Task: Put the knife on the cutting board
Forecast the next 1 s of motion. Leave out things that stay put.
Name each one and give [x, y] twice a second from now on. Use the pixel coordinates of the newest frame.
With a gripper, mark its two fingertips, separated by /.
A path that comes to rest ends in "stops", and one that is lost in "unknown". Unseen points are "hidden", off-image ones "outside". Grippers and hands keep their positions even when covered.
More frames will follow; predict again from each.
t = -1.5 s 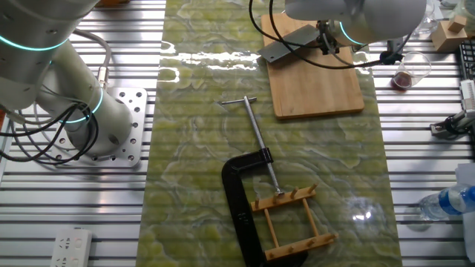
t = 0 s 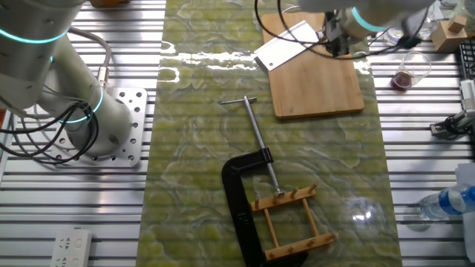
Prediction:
gripper: [322, 40]/[323, 47] [330, 47]/[330, 47] [312, 53]/[312, 53]

